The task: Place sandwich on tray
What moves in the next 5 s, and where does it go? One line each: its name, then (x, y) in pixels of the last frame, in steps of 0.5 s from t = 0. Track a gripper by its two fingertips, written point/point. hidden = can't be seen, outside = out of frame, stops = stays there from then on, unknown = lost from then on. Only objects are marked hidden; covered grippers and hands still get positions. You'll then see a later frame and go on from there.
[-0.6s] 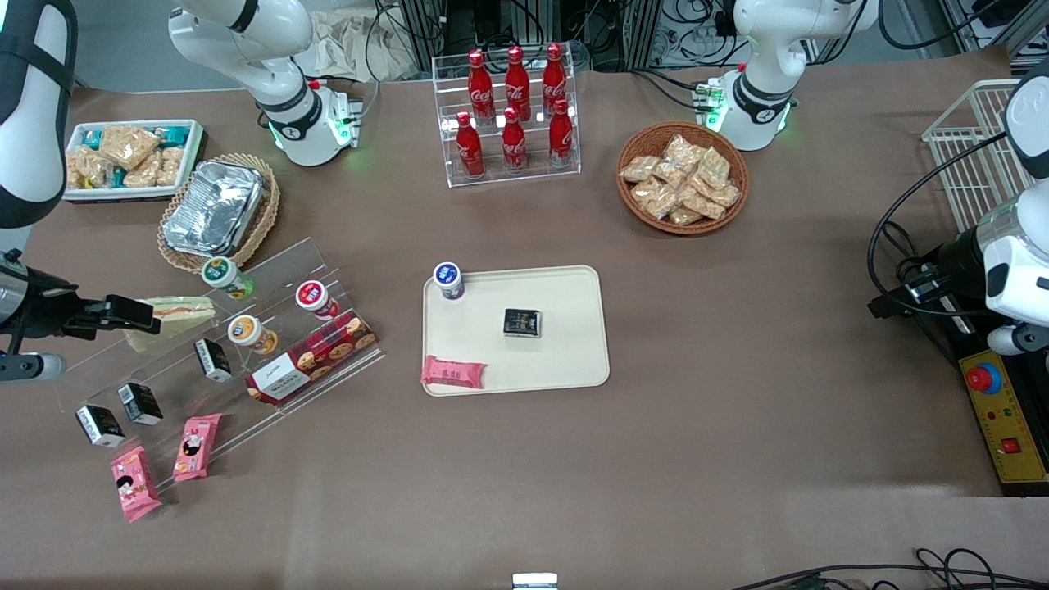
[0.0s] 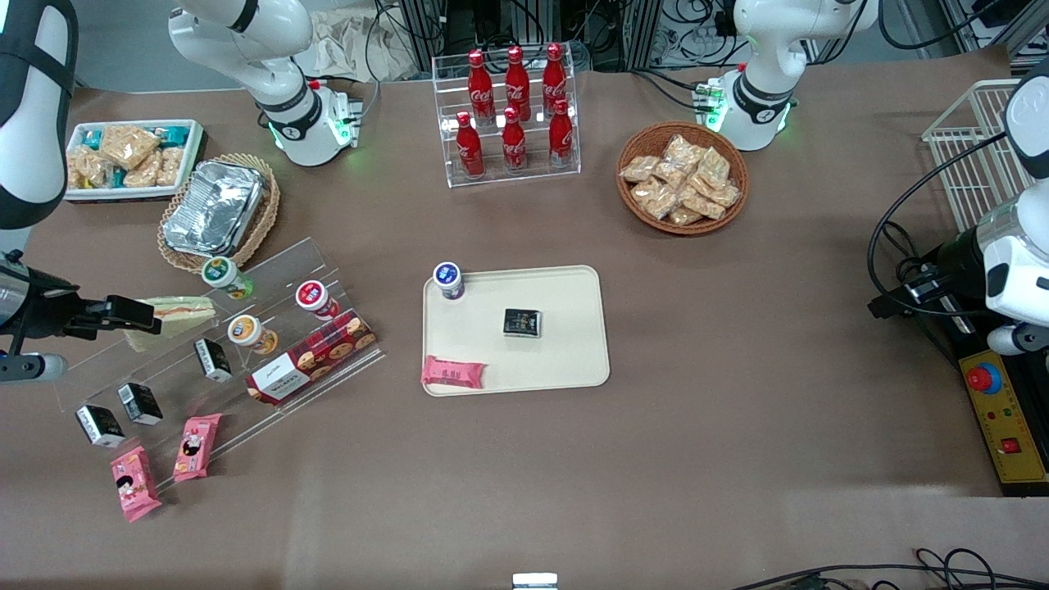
wrapped triangular sandwich: (162, 320) (162, 320) (162, 320) (162, 320) (162, 320) (162, 320) (163, 320) (164, 320) (186, 327) (213, 336) (240, 345)
gripper: (99, 332)/(157, 327) (72, 310)/(131, 307) (54, 281)/(100, 302) (76, 278)/(111, 311) (112, 292)/(137, 330) (115, 289)/(138, 328) (120, 302)/(139, 336) (128, 313)/(135, 324) (96, 321)/(102, 327) (93, 341)/(102, 344) (195, 345)/(206, 343)

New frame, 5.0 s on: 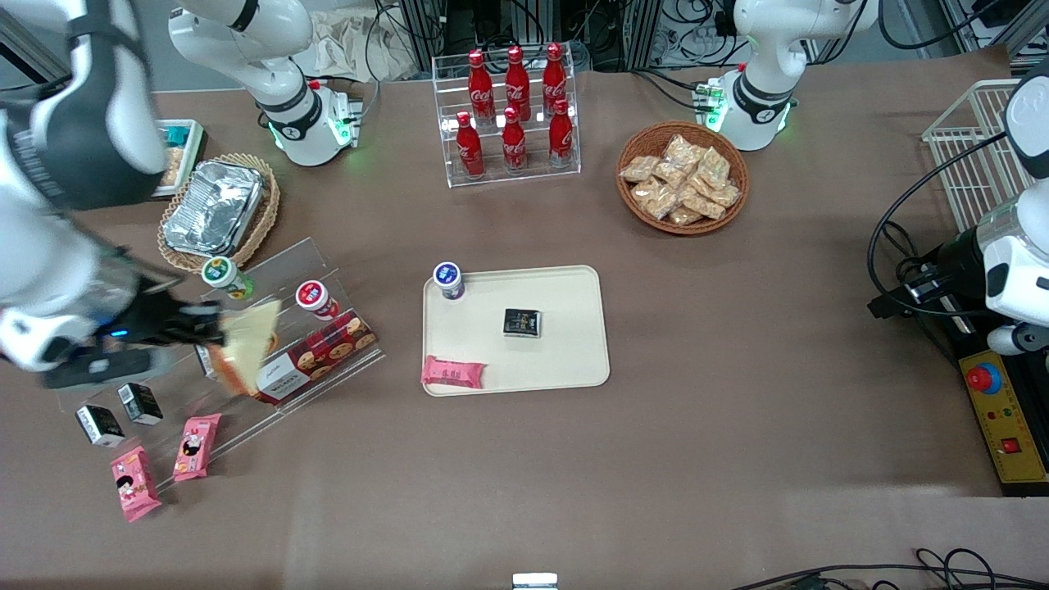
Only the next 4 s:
wrapped triangular sandwich: (243, 346) (371, 344) (500, 343) (529, 356) (523, 371) stops
gripper: (211, 342)/(222, 340) (369, 314)/(377, 308) (482, 325)/(487, 320) (517, 350)/(520, 345) (529, 359)/(530, 355) (518, 369)/(536, 341) (478, 369)/(513, 334) (344, 356)/(395, 326) (188, 330)/(246, 315)

